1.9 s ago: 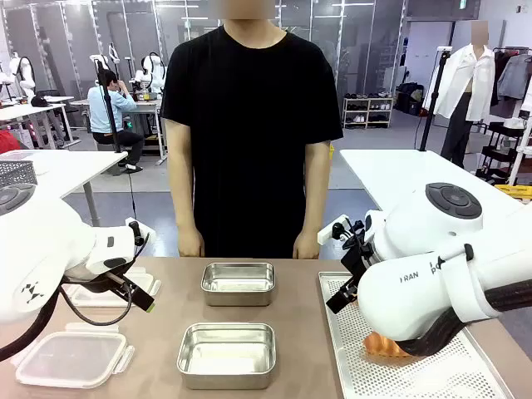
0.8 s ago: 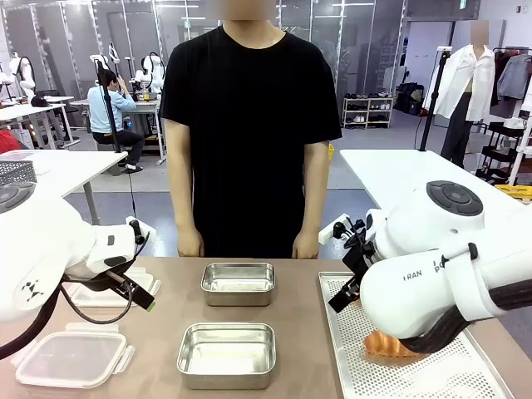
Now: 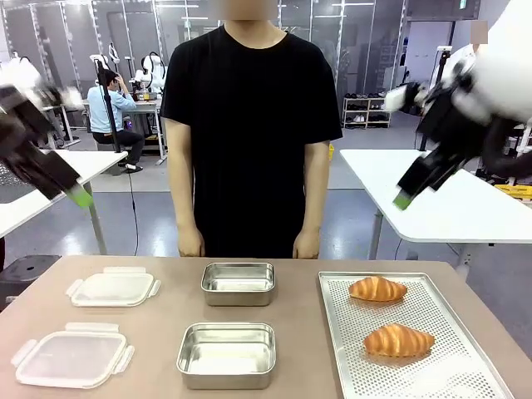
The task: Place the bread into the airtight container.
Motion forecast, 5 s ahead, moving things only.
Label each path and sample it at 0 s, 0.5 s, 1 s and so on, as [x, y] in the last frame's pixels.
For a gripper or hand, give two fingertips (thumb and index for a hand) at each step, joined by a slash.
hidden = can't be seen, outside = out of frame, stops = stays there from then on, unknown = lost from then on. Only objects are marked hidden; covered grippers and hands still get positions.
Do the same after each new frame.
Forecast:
robot's left gripper: [93, 208]/[67, 201] [8, 106]/outside outside stops
robot's right gripper: [433, 185]/[402, 202] [521, 109]/[485, 125] outside/[515, 112] outside/[517, 114] outside/[517, 114] outside [462, 197]/[475, 237] [423, 255]/[435, 291] [423, 272]/[437, 307] [424, 270]/[437, 304] [411, 296]/[424, 328]

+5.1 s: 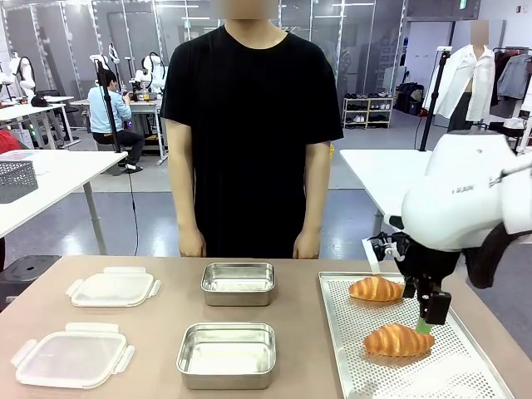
large croissant: [399, 341] [399, 341] [399, 341] [399, 341] [399, 337] [386, 308] [328, 308] [264, 321] [240, 332] [227, 341] [225, 354]
robot's right gripper: [408, 300]/[421, 332] [402, 317]/[413, 348] [398, 325]/[407, 355] [397, 342]/[400, 350] [396, 333]/[400, 348] [384, 310]/[386, 317] [324, 310]/[325, 318] [260, 324]/[259, 332] [231, 343]/[229, 351] [231, 334]/[224, 361] [230, 324]/[222, 352]

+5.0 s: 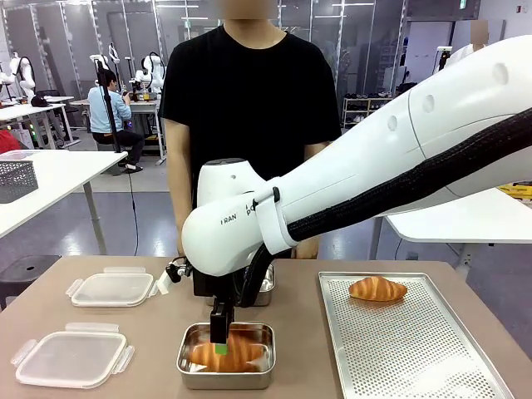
large clear plastic lid: [72, 357] [72, 357] [72, 357] [72, 357] [72, 357] [72, 357] [72, 357] [78, 348] [93, 326] [165, 278] [209, 297]
hand on the left: [202, 256]/[196, 263] [201, 256]/[195, 263] [201, 256]/[195, 263] [202, 256]/[196, 263] [203, 255]/[197, 262] [205, 255]/[199, 261] [188, 246]/[184, 253] [140, 247]/[136, 258] [90, 284]/[84, 297] [117, 266]/[116, 280] [159, 286]/[153, 297]
hand on the right: [293, 257]/[299, 263] [293, 257]/[299, 263] [293, 257]/[299, 263] [293, 257]/[299, 263] [294, 257]/[300, 263] [296, 256]/[301, 262] [272, 240]/[273, 248] [216, 233]/[210, 245] [173, 274]/[165, 288] [217, 258]/[208, 272] [259, 288]/[258, 303]
robot's right gripper: [230, 324]/[222, 352] [233, 319]/[224, 349] [232, 320]/[224, 350] [232, 320]/[223, 350] [232, 320]/[223, 350] [257, 270]/[244, 297] [354, 220]/[334, 242] [417, 242]/[413, 267] [392, 249]/[389, 268] [388, 242]/[386, 258] [492, 256]/[483, 272]

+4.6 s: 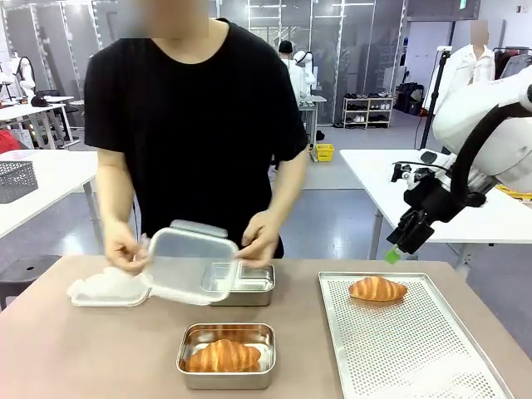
large clear plastic lid: [191, 263] [213, 306] [226, 334] [226, 342] [226, 349] stops
hand on the left: [141, 251]/[141, 267] [164, 295]/[155, 304] [185, 320]/[173, 333] [201, 318]/[197, 350] [218, 316]/[221, 367] [224, 313]/[205, 368] [207, 344]/[184, 382] [198, 298]/[185, 328] [184, 242]/[183, 258] [189, 254]/[183, 262] [216, 254]/[211, 260]
hand on the right: [244, 242]/[235, 256] [263, 300]/[263, 315] [267, 331]/[269, 351] [252, 324]/[242, 354] [237, 316]/[215, 357] [224, 311]/[230, 365] [259, 363]/[263, 393] [291, 304]/[300, 331] [327, 231]/[327, 245] [304, 246]/[305, 256] [311, 253]/[315, 259]
robot's right gripper: [391, 242]/[388, 259] [529, 269]/[517, 284] outside outside outside outside outside outside [510, 249]/[516, 281] [442, 252]/[453, 283] [404, 257]/[414, 283]

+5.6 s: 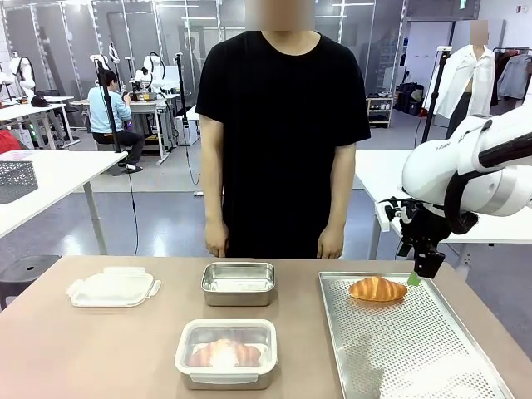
small croissant: [378, 289] [378, 289] [378, 289] [378, 289] [378, 289] [377, 286] [338, 276] [290, 264] [255, 262] [245, 274] [237, 285]
hand on the left: [224, 252]/[222, 259] [218, 252]/[214, 259] [198, 252]/[193, 259] [197, 252]/[192, 259] [198, 253]/[193, 259] [201, 253]/[196, 259] [203, 253]/[198, 259] [204, 253]/[199, 259] [204, 253]/[199, 259] [202, 253]/[196, 259] [199, 253]/[194, 259]
hand on the right: [319, 254]/[323, 261] [309, 255]/[313, 261] [286, 255]/[291, 262] [287, 255]/[292, 262] [287, 256]/[292, 262] [288, 256]/[293, 262] [290, 256]/[295, 262] [292, 255]/[296, 262] [291, 255]/[296, 262] [289, 256]/[294, 262] [287, 256]/[292, 262]
robot's right gripper: [402, 257]/[412, 283] [389, 263]/[400, 289] [375, 267]/[383, 291] [376, 273]/[381, 295] [374, 284]/[377, 299] [373, 284]/[376, 295] [350, 258]/[352, 269] [289, 248]/[287, 259] [248, 261]/[246, 273] [238, 268]/[233, 283] [239, 263]/[233, 282]

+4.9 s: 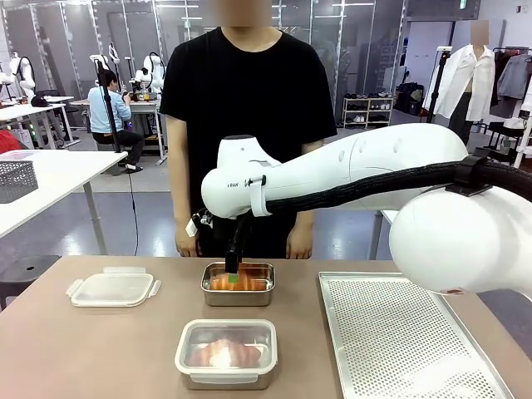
small clear plastic lid: [113, 288] [113, 288] [113, 288] [113, 288] [113, 288] [113, 288] [113, 288] [150, 242] [229, 225] [235, 257] [239, 276]
hand on the left: [199, 253]/[194, 259] [198, 253]/[193, 259] [198, 253]/[193, 259] [197, 252]/[192, 259] [187, 250]/[183, 257] [143, 257]/[137, 265] [81, 268]/[71, 280] [119, 233]/[113, 243] [203, 218]/[196, 230] [204, 253]/[194, 264] [205, 274]/[193, 283]
hand on the right: [288, 256]/[293, 262] [284, 256]/[289, 262] [282, 255]/[287, 262] [281, 255]/[286, 261] [269, 254]/[273, 261] [223, 256]/[227, 269] [160, 261]/[165, 283] [190, 238]/[184, 246] [261, 219]/[265, 226] [271, 254]/[276, 262] [277, 276]/[282, 283]
robot's right gripper: [239, 264]/[233, 282] [241, 260]/[235, 280] [240, 261]/[234, 280] [240, 261]/[234, 280] [247, 251]/[240, 268] [314, 195]/[304, 207] [398, 151]/[380, 158] [494, 108]/[460, 113] outside/[497, 97] outside/[495, 88] outside/[495, 88]

